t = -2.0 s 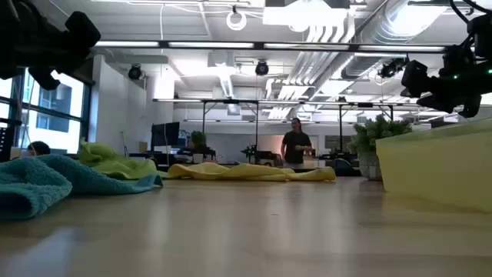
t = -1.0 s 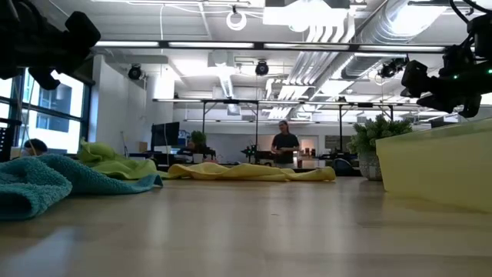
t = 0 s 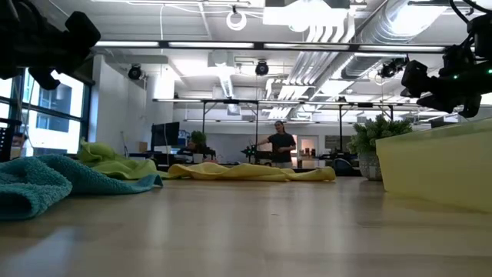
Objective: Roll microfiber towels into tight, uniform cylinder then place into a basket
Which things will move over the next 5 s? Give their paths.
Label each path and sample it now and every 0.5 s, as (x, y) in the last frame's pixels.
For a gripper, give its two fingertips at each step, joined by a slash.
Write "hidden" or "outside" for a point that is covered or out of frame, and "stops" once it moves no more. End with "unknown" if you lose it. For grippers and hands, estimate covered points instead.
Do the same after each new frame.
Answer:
robot's left gripper: (89, 46)/(93, 42) (89, 46)/(93, 42) (89, 46)/(93, 42) (89, 46)/(93, 42) (89, 46)/(93, 42) (92, 43)/(94, 38) outside outside (180, 19)/(179, 13) (156, 94)/(156, 90) (78, 135)/(73, 131)

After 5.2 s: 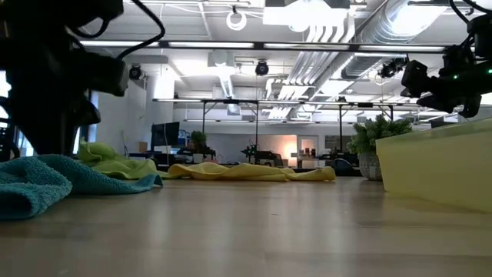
teal microfiber towel: (55, 182) (81, 185) (83, 185) (85, 185) (111, 187) (149, 187) (165, 187) (165, 187) (160, 187) (153, 187) (148, 188)
robot's left gripper: (64, 160)/(59, 159) (150, 164)/(151, 164) (195, 130)/(197, 126) (144, 159)/(144, 160) (201, 174)/(204, 175) (252, 126)/(257, 127) (156, 116)/(159, 115) (127, 158)/(129, 159) (85, 170)/(82, 171) (43, 173)/(36, 173) outside
robot's right gripper: (400, 94)/(415, 102) (400, 94)/(415, 102) (400, 94)/(415, 102) (400, 94)/(415, 102) (400, 94)/(415, 102) (398, 93)/(412, 102) (388, 82)/(398, 94) (375, 56)/(378, 70) (366, 52)/(368, 68) (358, 44)/(357, 61) (324, 36)/(324, 51)

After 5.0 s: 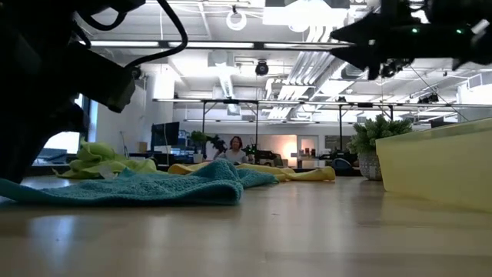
teal microfiber towel: (148, 188) (146, 188) (146, 188) (159, 188) (190, 189) (221, 191) stops
robot's left gripper: outside (16, 172)/(6, 171) (45, 151)/(38, 149) (57, 127)/(51, 123) (55, 129)/(49, 128) (75, 128)/(73, 128) (33, 108)/(34, 108) (88, 126)/(92, 119) (56, 177)/(71, 162) (66, 184)/(73, 177) (57, 186)/(57, 185)
robot's right gripper: (324, 36)/(324, 51) (283, 85)/(287, 95) (240, 131)/(245, 135) (237, 186)/(242, 182) (309, 174)/(308, 176) (258, 108)/(262, 106) (266, 122)/(270, 124) (250, 116)/(251, 123) (248, 120)/(248, 127) (248, 120)/(248, 127) (226, 135)/(226, 134)

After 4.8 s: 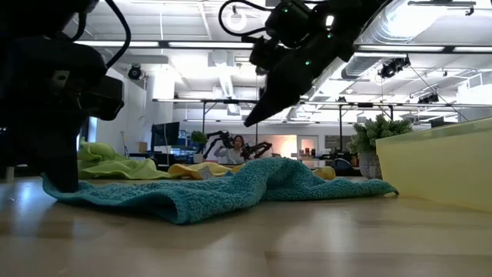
teal microfiber towel: (224, 191) (223, 191) (220, 191) (216, 191) (214, 190) (211, 190) (204, 150) (203, 114) (211, 106) (210, 108) (205, 129)
robot's left gripper: (62, 184)/(63, 183) (44, 188)/(44, 188) (36, 189)/(35, 189) (36, 189)/(36, 189) (37, 189)/(37, 189) (47, 166)/(47, 165) (105, 75)/(105, 74) outside (155, 9)/(155, 9) (155, 21)/(155, 21) (128, 65)/(128, 65)
robot's right gripper: (242, 122)/(241, 124) (221, 156)/(220, 152) (221, 170)/(227, 168) (214, 180)/(223, 180) (217, 182)/(222, 182) (222, 153)/(222, 153) (242, 71)/(242, 71) (258, 31)/(258, 31) (260, 28)/(260, 28) (254, 29)/(254, 29) (268, 72)/(268, 72)

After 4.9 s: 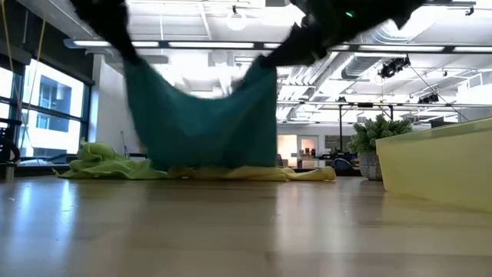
teal microfiber towel: (204, 127) (206, 137) (206, 135) (205, 147) (204, 159) (210, 145) (222, 115) (228, 95) (218, 115) (207, 134) (197, 148)
yellow microfiber towel: (248, 172) (261, 174) (261, 174) (254, 174) (247, 174) (244, 174) (244, 174) (244, 174) hidden hidden hidden
robot's left gripper: (135, 54)/(135, 54) (95, 77)/(95, 77) (124, 26)/(123, 26) (144, 102)/(144, 102) (169, 110)/(169, 110) (175, 96)/(175, 96) (175, 20)/(175, 20) outside outside (79, 4)/(79, 4) (60, 86)/(60, 86)
robot's right gripper: (261, 67)/(261, 67) (300, 71)/(300, 71) (284, 50)/(284, 50) (265, 159)/(265, 159) (247, 176)/(247, 176) (234, 117)/(234, 117) (257, 14)/(257, 14) outside outside (294, 19)/(294, 19) (303, 70)/(303, 71)

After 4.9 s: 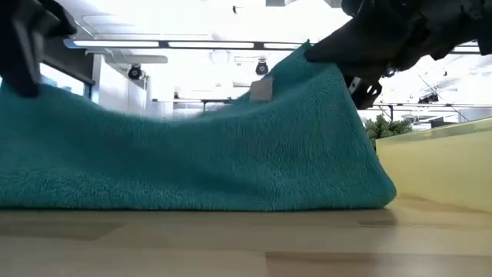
teal microfiber towel: (198, 150) (194, 140) (189, 130) (184, 119) (180, 123) (175, 128) (184, 145) (198, 166) (201, 174) (201, 177) (201, 179)
robot's left gripper: (40, 78)/(40, 78) (95, 122)/(95, 122) (100, 82)/(100, 82) (76, 17)/(76, 17) (97, 14)/(97, 14) (51, 42)/(51, 42) (24, 99)/(24, 99) (100, 108)/(100, 108) (126, 112)/(126, 112) (129, 137)/(129, 137) (135, 139)/(135, 139)
robot's right gripper: (302, 60)/(302, 60) (298, 94)/(298, 94) (280, 29)/(280, 29) outside outside (257, 29)/(257, 29) (307, 37)/(307, 37) (304, 105)/(304, 105) (291, 123)/(291, 123) (290, 137)/(290, 137) (297, 155)/(297, 155)

